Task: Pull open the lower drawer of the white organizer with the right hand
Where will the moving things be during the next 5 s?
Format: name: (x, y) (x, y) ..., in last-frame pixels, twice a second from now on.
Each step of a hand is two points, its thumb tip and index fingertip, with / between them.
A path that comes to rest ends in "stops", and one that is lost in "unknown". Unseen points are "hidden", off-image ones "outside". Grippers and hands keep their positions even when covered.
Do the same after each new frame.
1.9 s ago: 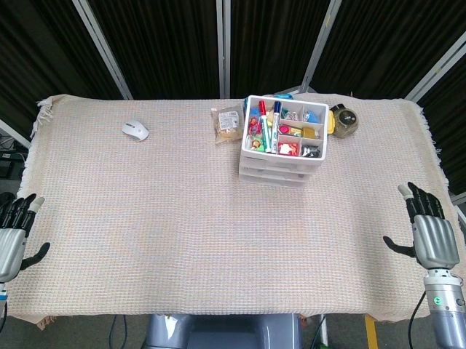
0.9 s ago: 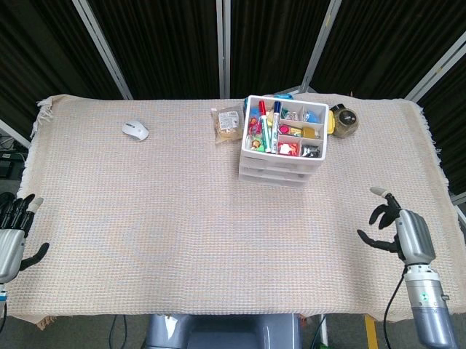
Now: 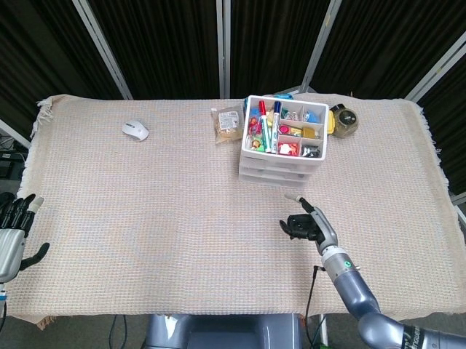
white drawer organizer: (282, 140) (282, 140) (282, 140) (282, 140) (281, 139) (279, 139) (277, 142) (276, 148) (276, 151) (277, 158) (277, 160)
clear plastic drawer: (274, 169) (274, 169) (274, 169) (274, 169) (273, 169) (271, 169) (269, 172) (268, 179) (270, 186) (271, 193) (272, 195)
right hand: (281, 222)/(285, 196) (272, 209)/(276, 191) (265, 197)/(272, 185) (264, 187)/(276, 180) (264, 180)/(275, 176) (260, 179)/(270, 176) (259, 184)/(268, 181) (261, 193)/(269, 189) (263, 204)/(272, 197) (265, 218)/(275, 209) (268, 228)/(280, 214)

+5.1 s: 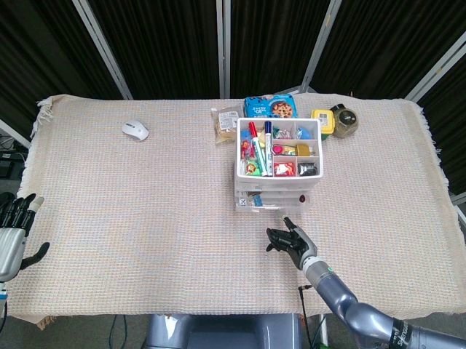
clear plastic drawer: (272, 195) (272, 195) (272, 195) (272, 195) (272, 195) (272, 195) (272, 195) (272, 195) (272, 195) (273, 200) (274, 210)
right hand: (268, 230)/(281, 215) (297, 226)/(309, 205) (324, 212)/(339, 189) (338, 212)/(348, 182) (343, 225)/(345, 193) (331, 232)/(329, 200) (313, 238)/(308, 204) (303, 235)/(302, 202) (298, 230)/(300, 201) (298, 229)/(300, 205) (301, 239)/(302, 215)

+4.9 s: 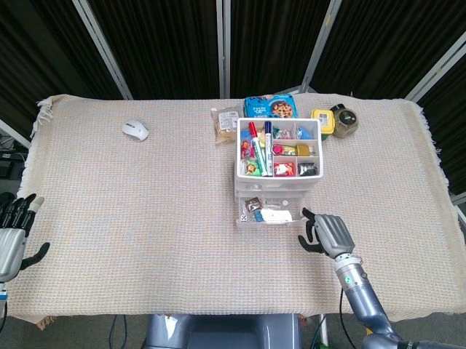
clear plastic drawer: (274, 208) (276, 216) stops
small white cylinder: (285, 203) (288, 212) stops
right hand: (300, 237)/(301, 213) (304, 247)/(305, 222) (304, 249)/(300, 219) (303, 247)/(300, 212) (293, 227)/(294, 204) (285, 223)/(288, 198) (286, 223)/(288, 198) (287, 224)/(288, 201) (288, 226)/(287, 212) (287, 223)/(286, 209) (287, 222)/(285, 209)

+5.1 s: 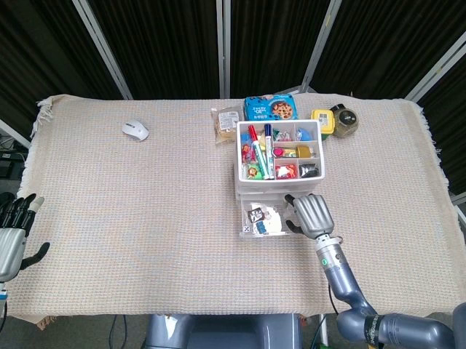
small white cylinder: (288, 214) (288, 214) (287, 214) (287, 214) (287, 214) (292, 209) (332, 198) (364, 205) (365, 225) (363, 240) (366, 244)
right hand: (288, 222)/(285, 209) (287, 221)/(285, 209) (286, 218)/(286, 211) (285, 218)/(286, 212) (286, 217)/(286, 211) (291, 213)/(291, 207) (330, 203)/(331, 195) (362, 209)/(363, 201) (363, 229)/(364, 222) (360, 243)/(360, 236) (362, 247)/(363, 236)

